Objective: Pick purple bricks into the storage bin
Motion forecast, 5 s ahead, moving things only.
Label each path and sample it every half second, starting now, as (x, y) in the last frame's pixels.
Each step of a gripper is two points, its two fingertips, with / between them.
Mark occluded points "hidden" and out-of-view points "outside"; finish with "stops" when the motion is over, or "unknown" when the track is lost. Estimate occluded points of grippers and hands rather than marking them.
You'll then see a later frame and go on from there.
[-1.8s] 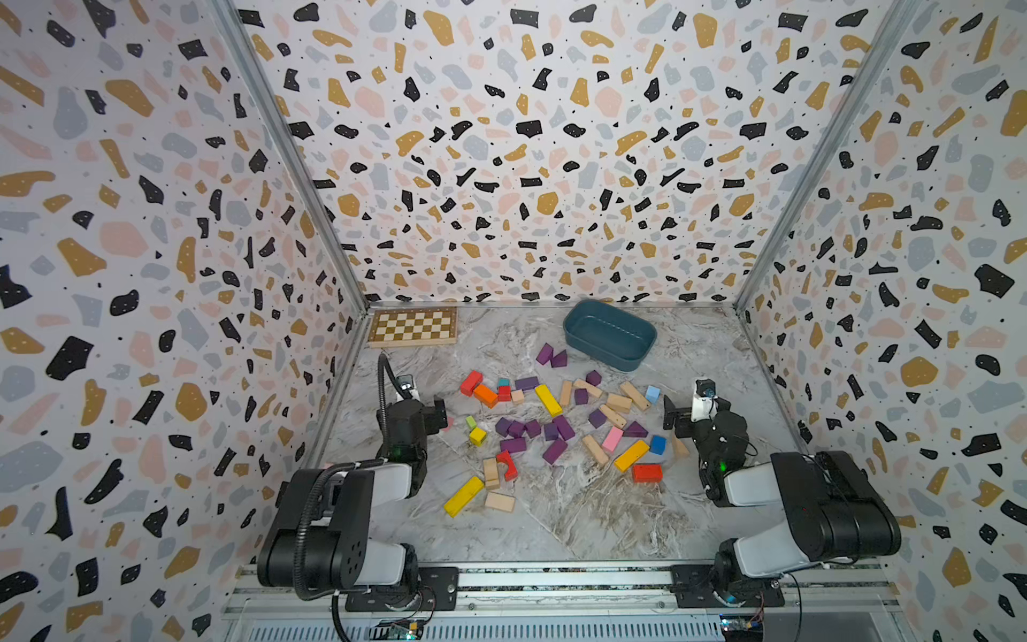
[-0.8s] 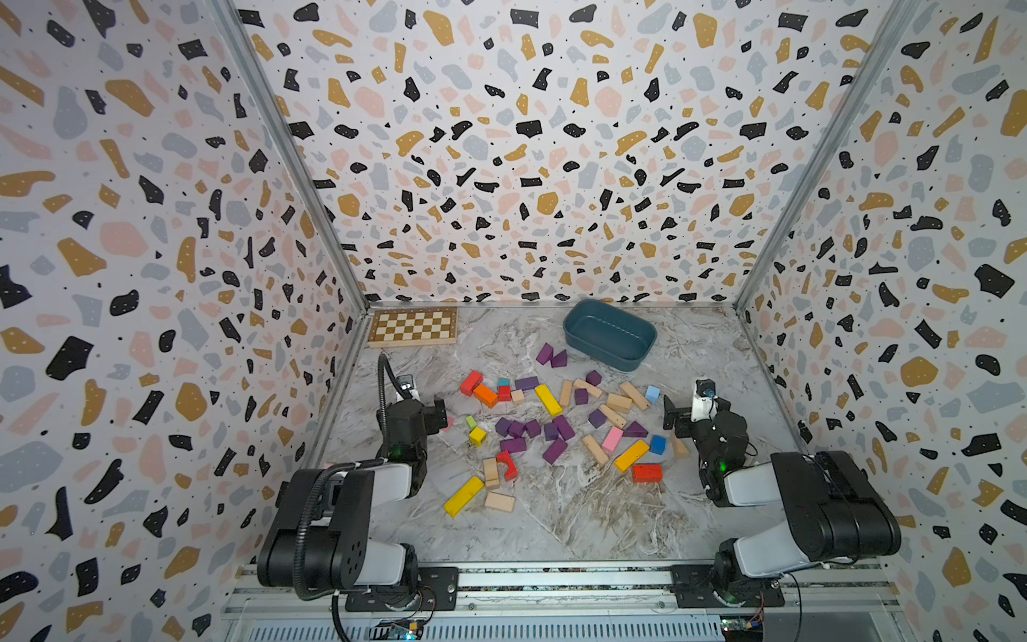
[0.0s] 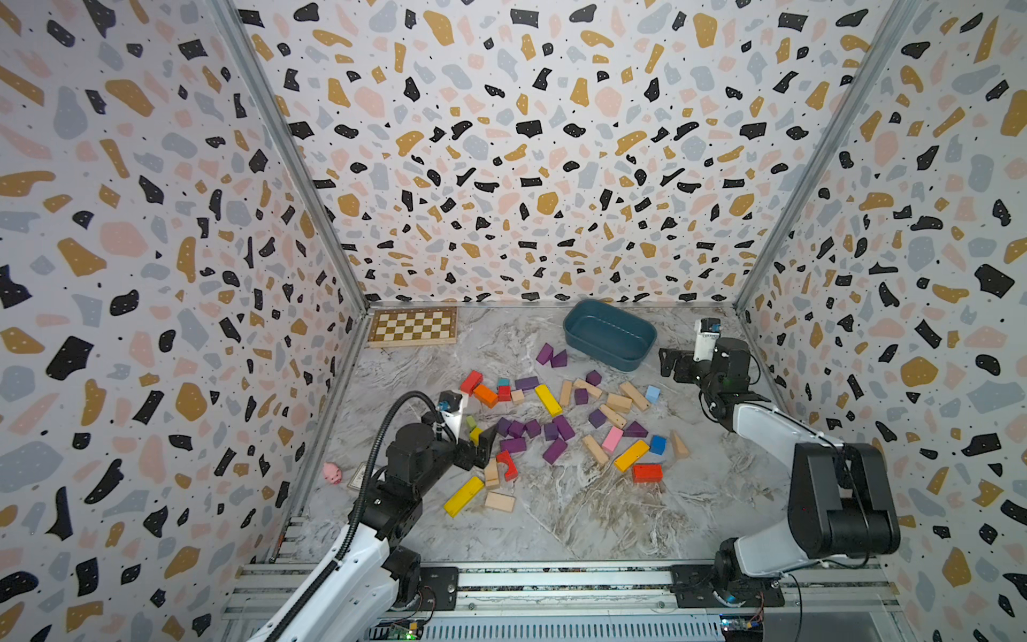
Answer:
teal storage bin: (610, 334) (610, 334) (606, 333) (604, 332) (602, 317) (581, 313) (563, 318) (563, 325) stops
robot's left gripper: (458, 411)/(496, 426) (463, 435)/(499, 452) (466, 446)/(501, 462) stops
robot's right gripper: (661, 351)/(696, 354) (647, 339)/(673, 346) (638, 336)/(654, 343) (640, 337)/(644, 338) (641, 325)/(643, 326) (612, 297)/(614, 298) (596, 312)/(598, 312) (597, 316)/(609, 318) (594, 305)/(614, 305) (585, 365)/(602, 362) (558, 375)/(574, 370)

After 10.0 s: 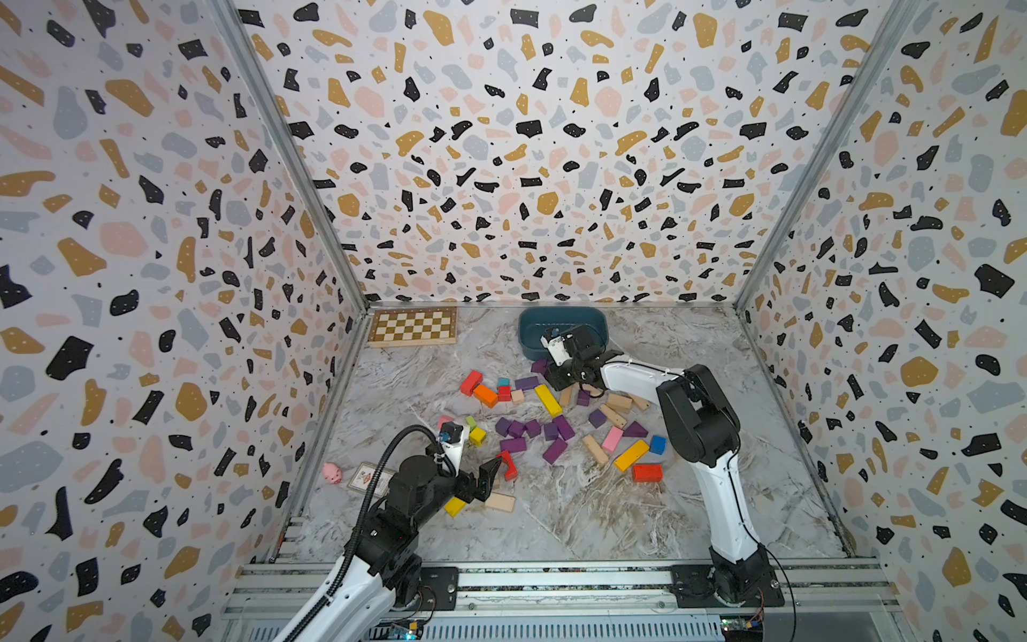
short purple brick: (550, 377) (556, 361) (560, 351) hidden hidden hidden (591, 334) hidden hidden hidden hidden
robot's right gripper: (545, 376)/(554, 372) (550, 374)/(559, 370) (567, 313)/(577, 309) (587, 322)/(597, 320) (584, 324)/(594, 323) (584, 324)/(595, 323) (579, 323)/(596, 321) (562, 326)/(582, 320) (551, 368)/(569, 359) (542, 376)/(559, 366) (529, 374)/(548, 363)

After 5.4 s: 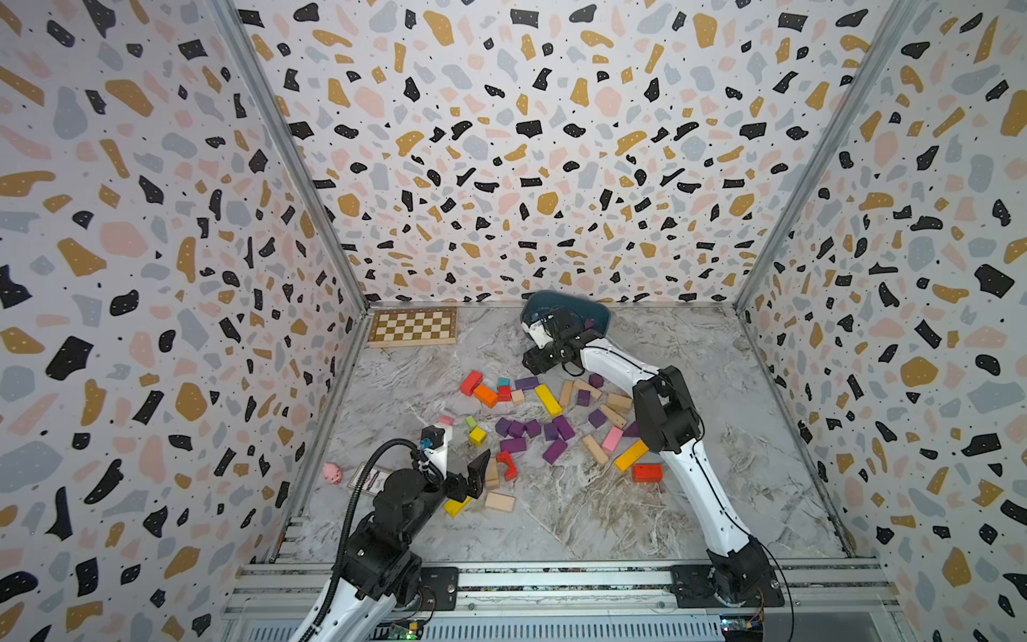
purple rectangular brick: (536, 364) (542, 368) (544, 369) (544, 351) (547, 321) (554, 324) (556, 337) (561, 333) (567, 323) (570, 331) (570, 334)
robot's right gripper: (523, 364)/(542, 352) (533, 370)/(546, 361) (539, 373)/(547, 367) (537, 360)/(546, 355) (537, 308)/(546, 304) (546, 323)/(555, 321) (545, 335)/(554, 333) (555, 319)/(564, 317) (559, 327)/(569, 326) stops

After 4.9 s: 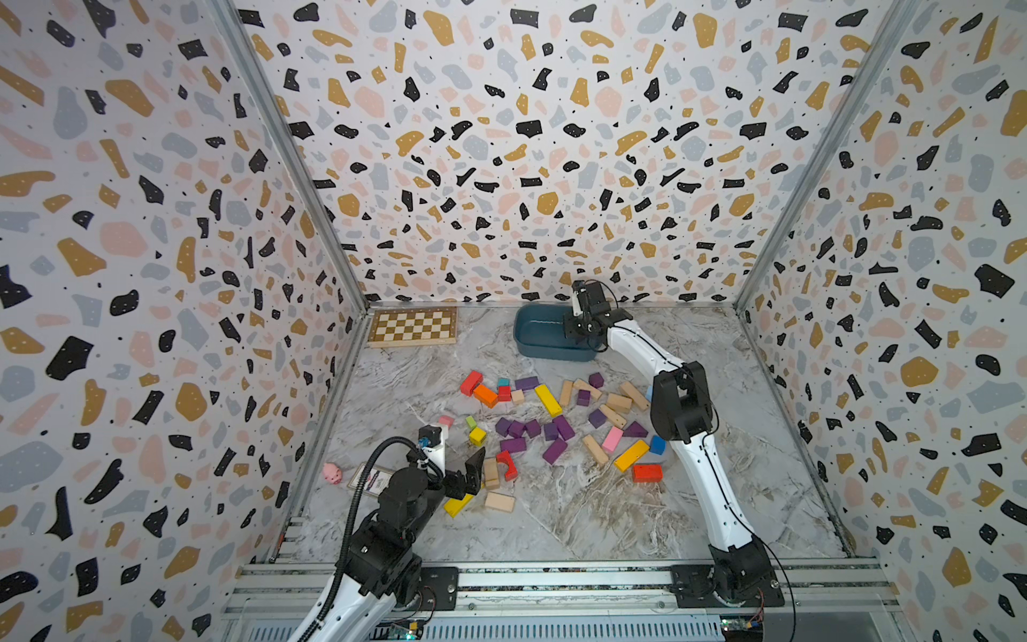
robot's right gripper: (566, 325)/(576, 324) (565, 324)/(578, 323) (560, 320)/(583, 318) (571, 325)/(604, 316) (616, 404)/(651, 398) (619, 426)/(652, 422) (619, 434)/(649, 431) (623, 432)/(650, 430) (625, 431)/(647, 430) (626, 431)/(647, 430) (624, 417)/(645, 415)

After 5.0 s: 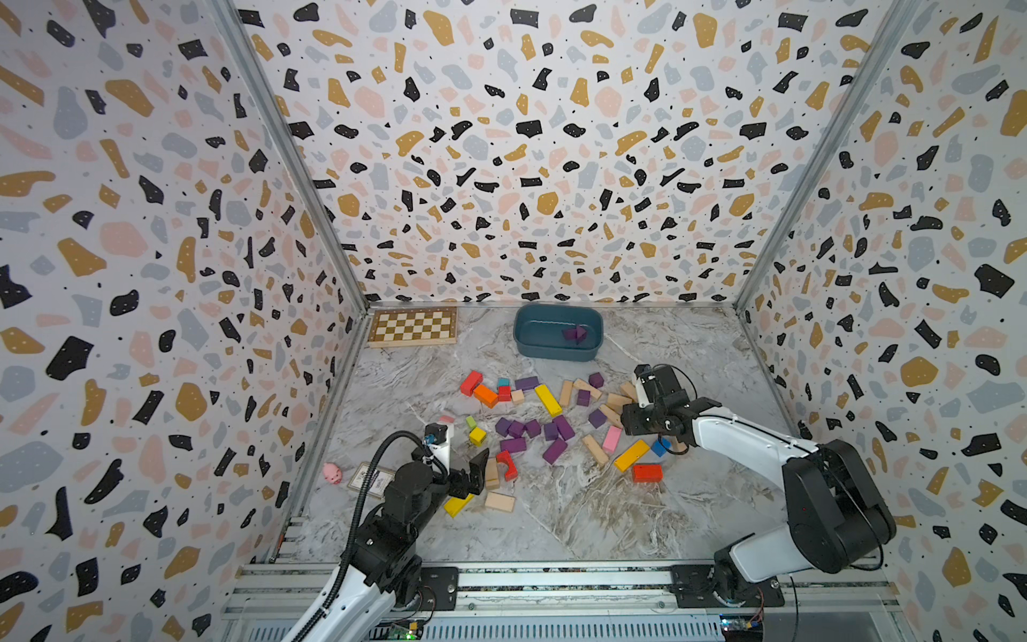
robot's right gripper: (624, 418)/(646, 416) (605, 360)/(626, 358) (573, 319)/(591, 315) (545, 318)/(562, 315) (542, 325)/(558, 322) (548, 322)/(564, 320) (549, 322)/(569, 319) (562, 303)/(587, 299) (601, 323)/(624, 321) (592, 333)/(611, 331) (597, 335)/(606, 334)

